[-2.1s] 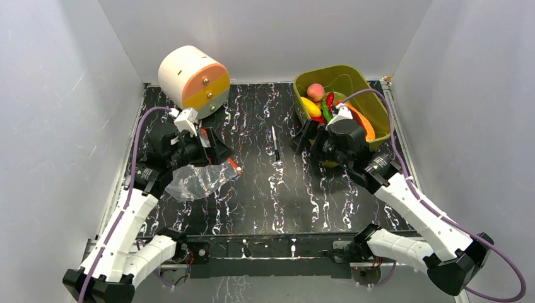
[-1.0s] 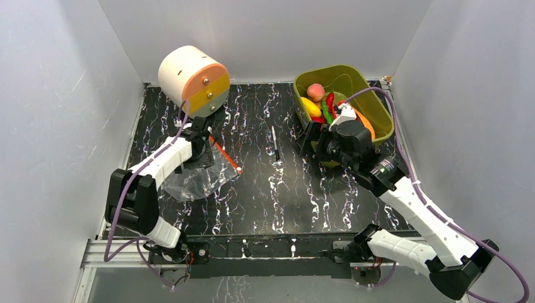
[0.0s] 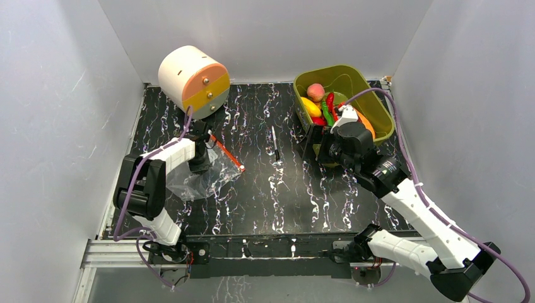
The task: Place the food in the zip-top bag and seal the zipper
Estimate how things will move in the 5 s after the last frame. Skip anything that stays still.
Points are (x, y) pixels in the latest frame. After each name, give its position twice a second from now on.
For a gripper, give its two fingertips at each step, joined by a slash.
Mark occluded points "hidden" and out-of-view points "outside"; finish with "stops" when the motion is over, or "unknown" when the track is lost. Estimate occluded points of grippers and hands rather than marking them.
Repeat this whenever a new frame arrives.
clear zip-top bag with orange zipper: (204, 169) (215, 173) (231, 176) (239, 178) (242, 179) (243, 179) (244, 179) (245, 180) (251, 179) (257, 179) (264, 175)
robot's left gripper: (201, 173)/(201, 173) (213, 175)/(213, 175) (232, 179)/(232, 179) (239, 172)/(239, 172) (225, 175)/(237, 174) (231, 169)/(248, 168) (237, 176)/(248, 176) (243, 180)/(243, 180) (246, 173)/(246, 173) (249, 172)/(249, 172) (255, 170)/(255, 170)
robot's right gripper: (295, 147)/(318, 147) (300, 143)/(321, 144) (288, 151)/(307, 153) (282, 161)/(294, 162) (277, 167)/(286, 169) (282, 166)/(291, 168) (286, 166)/(295, 168) (284, 167)/(293, 168) (282, 166)/(288, 167) (290, 152)/(296, 152) (297, 149)/(301, 148)

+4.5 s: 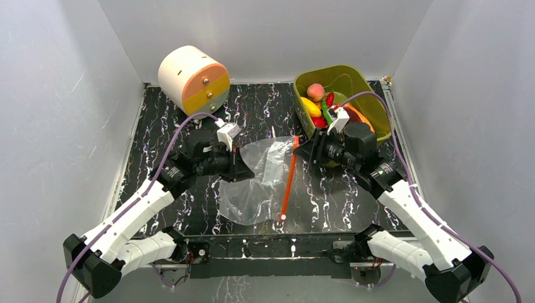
clear zip-top bag with orange zipper: (257, 180) (265, 174) (272, 168) (273, 168) (274, 169) (275, 168) (282, 167) (296, 164) (291, 161) (278, 168) (271, 172)
robot's left gripper: (254, 174)/(254, 174) (257, 167)/(257, 167) (263, 161)/(263, 161) (265, 162)/(265, 162) (265, 161)/(265, 161) (265, 162)/(265, 162) (256, 161)/(264, 162) (251, 153)/(264, 156) (259, 150)/(270, 152) (267, 154)/(279, 154) (268, 156)/(275, 157)
robot's right gripper: (294, 150)/(299, 149) (307, 152)/(311, 151) (309, 157)/(312, 157) (305, 160)/(308, 160) (317, 156)/(320, 155) (301, 162)/(303, 161) (302, 163)/(302, 163) (301, 149)/(301, 149) (293, 152)/(293, 152) (278, 157)/(278, 157) (278, 159)/(278, 159)

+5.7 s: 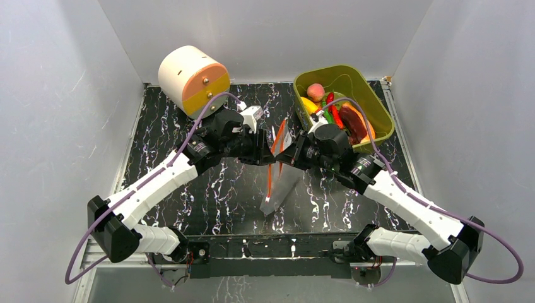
clear zip-top bag with orange zipper: (279, 171) (266, 165) (252, 161) (248, 161) (244, 169) (241, 173) (234, 173) stops
robot's left gripper: (268, 159)/(274, 160) (261, 154)/(261, 154) (245, 147)/(245, 147) (248, 152)/(248, 152) (241, 155)/(241, 155) (230, 153)/(230, 153) (231, 158)/(231, 158) (230, 162)/(230, 162) (232, 163)/(232, 163) stops
robot's right gripper: (276, 158)/(276, 158) (283, 156)/(283, 156) (282, 164)/(287, 166) (262, 151)/(275, 158) (262, 157)/(273, 160) (268, 168)/(277, 170) (254, 161)/(269, 159) (287, 123)/(304, 123) (324, 106)/(335, 107) (316, 99)/(329, 99) (309, 91)/(328, 93)

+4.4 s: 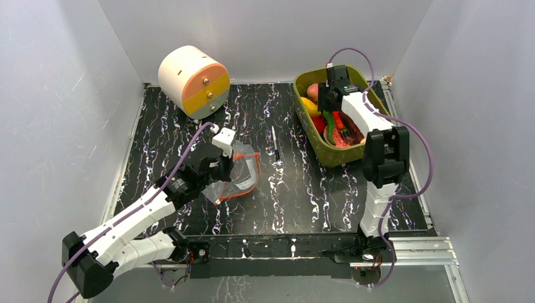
clear zip-top bag with orange zipper: (232, 173) (233, 174) (233, 174) (233, 174) (233, 174) (233, 173) (235, 170) (242, 164) (247, 162) (249, 163) (248, 167)
pink peach: (315, 92) (315, 92) (315, 92) (316, 92) (320, 93) (327, 93) (329, 105) (317, 131) (292, 146) (277, 159) (275, 170)
robot's left gripper: (233, 163)/(233, 163) (235, 165)/(235, 165) (235, 165)/(235, 165) (235, 165)/(235, 165) (235, 165)/(235, 165) (236, 163)/(236, 163) (239, 158)/(239, 158) (245, 149)/(245, 149) (250, 149)/(250, 149) (256, 148)/(256, 148) (259, 152)/(259, 152)
robot's right gripper: (322, 108)/(331, 108) (311, 89)/(329, 91) (309, 88)/(328, 90) (307, 90)/(321, 92) (310, 90)/(324, 92) (319, 89)/(334, 92) (319, 107)/(333, 111) (304, 132)/(315, 137) (278, 147)/(289, 151) (263, 160)/(276, 163) (269, 173)/(283, 175)

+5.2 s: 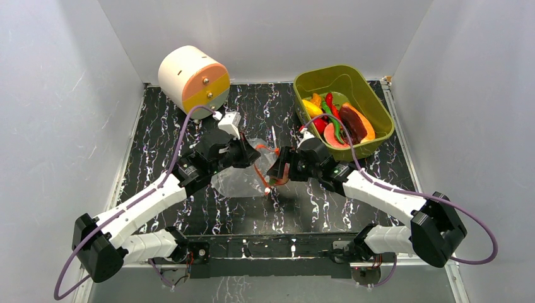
clear zip-top bag with orange zipper: (247, 169) (246, 173) (243, 173) (240, 174) (238, 177) stops
pink peach: (277, 173) (267, 174) (253, 170) (240, 166) stops
long green chili pepper: (334, 121) (334, 121) hidden hidden (334, 121) (334, 121) (334, 122) (335, 122) (334, 122) (337, 119) (343, 112)
robot's left gripper: (259, 152)/(259, 152) (256, 160)/(256, 160) (255, 161)/(255, 161) (245, 161)/(245, 161) (242, 166)/(242, 166) stops
robot's right gripper: (269, 173)/(283, 175) (262, 173)/(277, 175) (262, 170)/(279, 172) (269, 153)/(288, 151) (294, 126)/(314, 124) (328, 113)/(338, 113) (328, 116)/(339, 115) (327, 115)/(340, 114) (328, 117)/(333, 117) (330, 116)/(334, 116) (339, 106)/(343, 107)

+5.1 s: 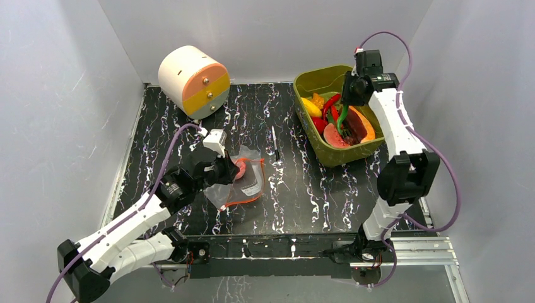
long green chili pepper: (344, 111) (339, 114) (314, 142) (297, 167) (282, 180) (275, 185) (274, 190) (278, 195) (282, 199) (280, 199) (268, 189)
robot's left gripper: (238, 168)/(238, 168) (237, 166)/(237, 166) (241, 162)/(241, 162) (244, 162)/(244, 162) (244, 163)/(244, 163) (245, 164)/(245, 164) (243, 165)/(243, 165) (246, 167)/(246, 167) (246, 168)/(246, 168) (249, 168)/(249, 168) (252, 170)/(252, 170)
robot's right gripper: (342, 101)/(346, 102) (333, 108)/(337, 109) (304, 137)/(307, 138) (286, 166)/(289, 166) (267, 181)/(270, 181) (261, 186)/(264, 187) (266, 189)/(269, 189) (268, 195)/(271, 194) (274, 199)/(277, 198) (265, 192)/(268, 192) (255, 177)/(259, 178)

